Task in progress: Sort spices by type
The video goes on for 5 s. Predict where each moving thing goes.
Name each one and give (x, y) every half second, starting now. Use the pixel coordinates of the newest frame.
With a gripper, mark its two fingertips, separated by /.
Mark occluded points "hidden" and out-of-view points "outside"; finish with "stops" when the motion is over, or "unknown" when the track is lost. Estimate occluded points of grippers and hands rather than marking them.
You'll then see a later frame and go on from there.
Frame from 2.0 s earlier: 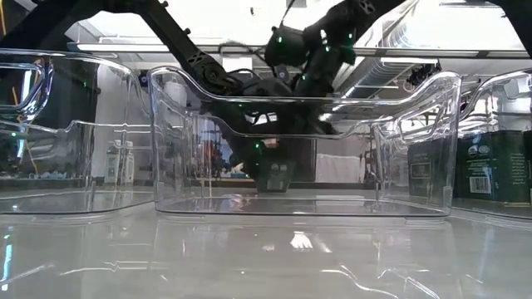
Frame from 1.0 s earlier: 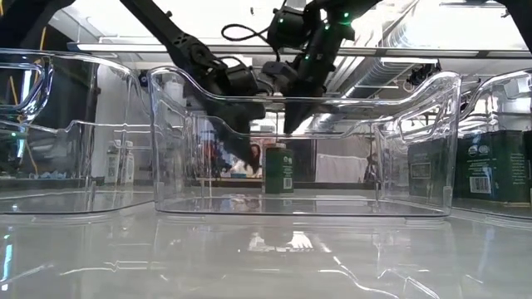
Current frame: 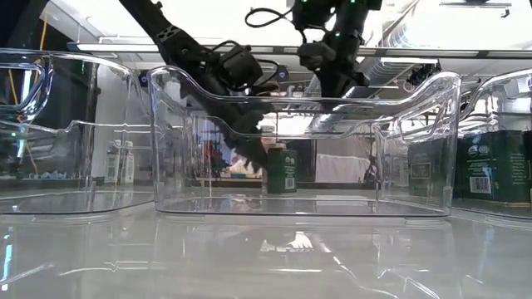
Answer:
green pepper tin: (282, 170) (293, 170) (293, 170) (293, 170) (293, 170) (335, 122) (388, 61) (467, 72) (464, 155) (465, 166) (465, 166)
robot's left gripper: (271, 170)/(271, 170) (293, 141)/(293, 141) (202, 85)/(202, 85) (188, 68)/(188, 68) (188, 69)/(188, 69) (188, 71)/(188, 71) (193, 65)/(193, 65) (199, 78)/(199, 78) (201, 72)/(201, 72) stops
robot's right gripper: (325, 114)/(325, 114) (328, 111)/(328, 111) (292, 116)/(296, 118) (280, 140)/(304, 147) (277, 153)/(303, 160) (281, 171)/(292, 173) (345, 78)/(356, 83) (446, 88)/(464, 89) (449, 157)/(469, 156) (451, 157)/(484, 155) (432, 98)/(463, 103)

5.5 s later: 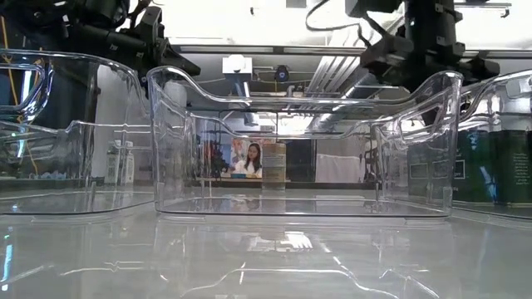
spice jar with tan lid: (274, 169) (274, 169) (274, 169) (274, 169) (274, 169) (273, 169) (272, 169) (269, 169) (264, 156) (276, 136) (313, 128)
robot's left gripper: (201, 72)/(201, 72) (201, 72)/(201, 72) (179, 100)/(179, 100) (183, 84)/(183, 84) (184, 62)/(184, 62) stops
robot's right gripper: (434, 131)/(434, 131) (439, 151)/(439, 151) (377, 104)/(377, 104) (337, 98)/(337, 98) (273, 95)/(279, 100) (256, 134)/(274, 135) (257, 147)/(277, 150) (260, 158)/(280, 162) (255, 156)/(272, 159) (267, 86)/(276, 96) (334, 8)/(336, 41)

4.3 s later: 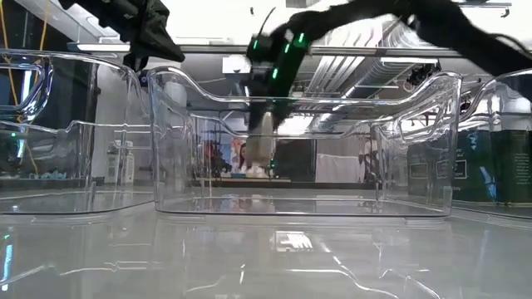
spice jar with tan lid: (261, 140) (298, 131) (335, 123) (364, 119) (363, 135) (362, 150) stops
robot's left gripper: (184, 61)/(184, 61) (183, 59)/(183, 59) (184, 55)/(184, 55) (203, 0)/(203, 0) (206, 1)/(206, 1) outside outside stops
robot's right gripper: (252, 132)/(266, 136) (309, 14)/(313, 40) (345, 87)/(344, 103) (369, 104)/(363, 119) (359, 120)/(358, 135) (368, 76)/(365, 100) outside outside outside outside outside

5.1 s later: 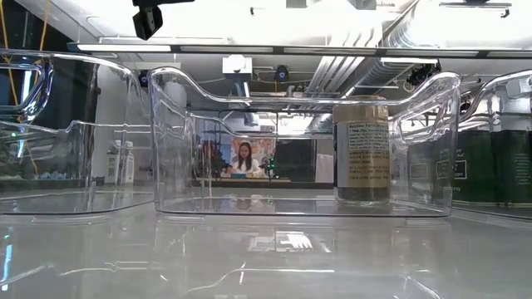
clear plastic bin: (304, 149) (304, 149) (304, 149) (304, 149) (304, 149) (300, 149) (294, 148) stops
robot's right gripper: outside outside outside outside outside outside outside outside outside outside/(318, 0) outside/(299, 1)

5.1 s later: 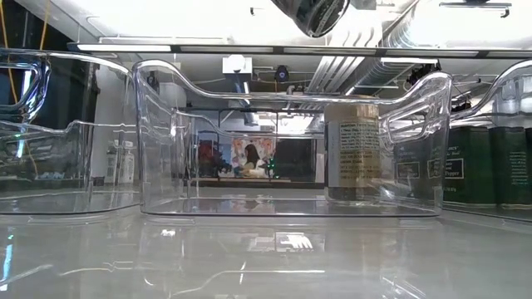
spice jar with tan lid: (308, 8) (314, 12) (308, 11) (298, 7) (291, 6) (284, 6) (253, 24) (256, 61) (278, 115) (291, 141) (297, 149)
robot's left gripper: outside outside outside outside outside outside (252, 4)/outside (260, 37)/(255, 14) (285, 87)/(278, 77) (302, 106)/(298, 97) (293, 82)/(289, 60)
robot's right gripper: outside/(298, 1) outside/(304, 9) outside/(300, 7) outside outside outside outside outside/(391, 8) (430, 4)/(448, 30) (418, 10)/(435, 34) (406, 1)/(421, 29)

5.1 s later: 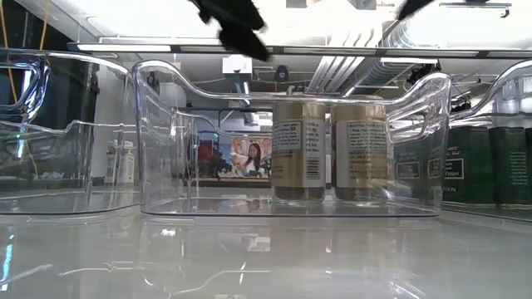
robot's left gripper: (276, 62)/(271, 36) outside outside outside outside outside outside outside outside outside outside
robot's right gripper: outside/(403, 22) outside/(326, 27) (304, 15)/(316, 43) (304, 16)/(317, 44) stops

